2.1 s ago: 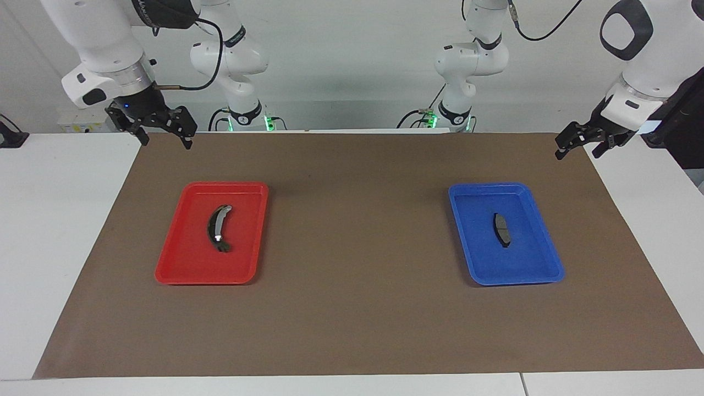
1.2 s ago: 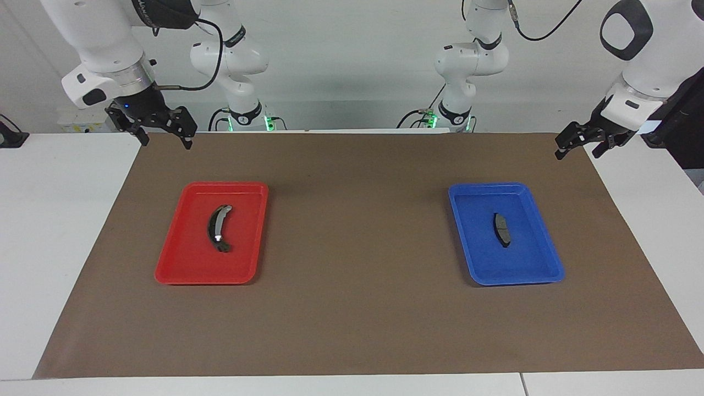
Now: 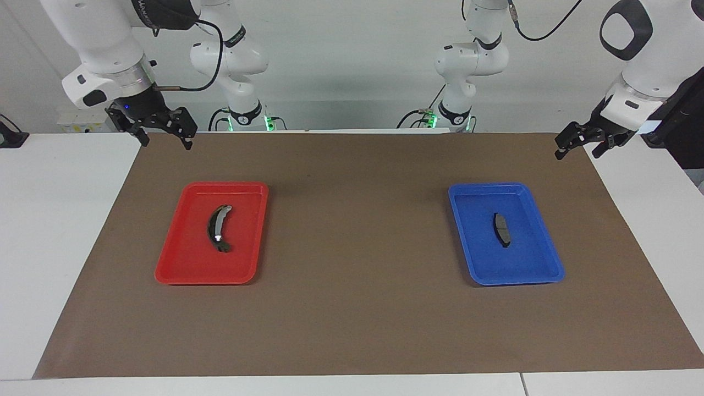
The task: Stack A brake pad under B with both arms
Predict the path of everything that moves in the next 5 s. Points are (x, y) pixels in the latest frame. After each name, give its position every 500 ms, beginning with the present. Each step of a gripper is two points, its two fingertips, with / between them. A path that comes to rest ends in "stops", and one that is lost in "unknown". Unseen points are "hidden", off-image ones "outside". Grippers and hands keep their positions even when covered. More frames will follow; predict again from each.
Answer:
curved brake shoe with silver edge: (220, 228) (220, 228) (220, 228) (220, 228) (220, 228) (220, 228) (220, 226) (211, 217) (224, 210) (260, 209) (290, 211)
small dark brake pad: (502, 230) (502, 230) (502, 230) (502, 230) (502, 230) (501, 230) (492, 220) (430, 227) (384, 233) (368, 238) (368, 238)
robot's left gripper: (561, 157)/(595, 155) (545, 179)/(578, 177) (511, 201)/(541, 201) (495, 223)/(523, 223) (491, 227)/(516, 228) (496, 229)/(508, 230) (483, 217)/(496, 217) (419, 227)/(432, 226) (368, 231)/(381, 232) (359, 238)/(375, 238) (393, 221)/(424, 216)
robot's right gripper: (147, 143)/(187, 147) (161, 168)/(199, 170) (189, 210)/(221, 210) (199, 224)/(230, 223) (203, 229)/(232, 227) (208, 230)/(228, 228) (210, 228)/(224, 227) (197, 216)/(212, 215) (208, 211)/(223, 209) (248, 210)/(263, 208) (275, 210)/(290, 209)

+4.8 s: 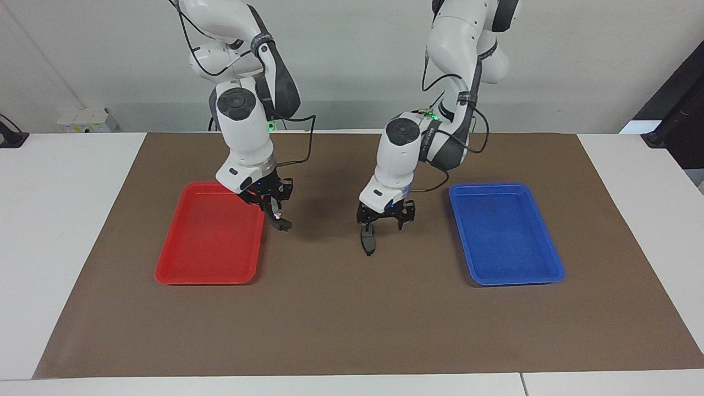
curved brake shoe with silver edge: (278, 208) (320, 218) (360, 228) (363, 229) stops
robot's left gripper: (368, 231)/(398, 229) (458, 212)/(488, 206) (536, 185)/(568, 181) (568, 148)/(602, 145) stops
robot's right gripper: (263, 209)/(278, 207) (309, 219)/(324, 218) (345, 228)/(359, 227) (349, 227)/(362, 227) (350, 230)/(363, 230) (351, 231)/(365, 230) (352, 232)/(366, 231) (353, 232)/(366, 231) (347, 231)/(374, 230) (343, 230)/(374, 229) (294, 226)/(328, 228)

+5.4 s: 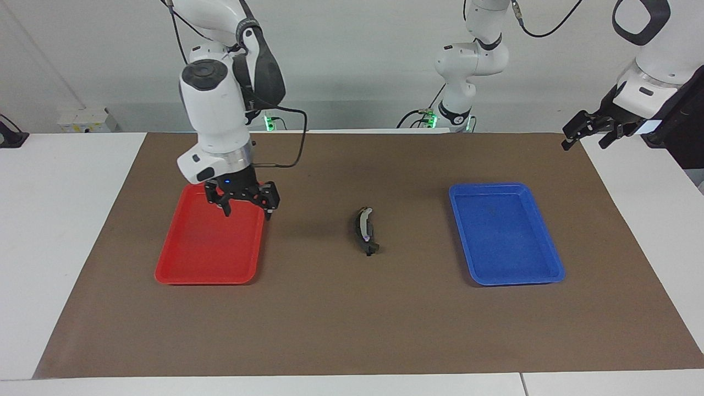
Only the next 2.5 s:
robot's right gripper: (229, 214)/(266, 218) (152, 170)/(191, 175) (151, 140)/(191, 144) (151, 142)/(191, 146) (147, 137)/(188, 139) (149, 138)/(190, 140)

